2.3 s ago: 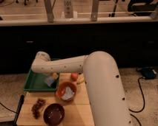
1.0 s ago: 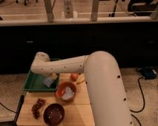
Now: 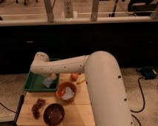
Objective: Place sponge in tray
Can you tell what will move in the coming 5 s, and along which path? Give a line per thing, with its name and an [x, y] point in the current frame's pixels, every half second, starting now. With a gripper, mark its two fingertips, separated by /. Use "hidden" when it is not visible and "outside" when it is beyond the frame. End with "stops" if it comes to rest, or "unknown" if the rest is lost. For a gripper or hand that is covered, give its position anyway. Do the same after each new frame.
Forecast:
blue-gray sponge: [49, 81] [48, 81] [45, 79] [46, 80] [49, 81] stops
robot's right gripper: [49, 76]/[47, 75] [49, 77]/[45, 74] [51, 78]/[39, 71] [51, 76]/[38, 69] stops

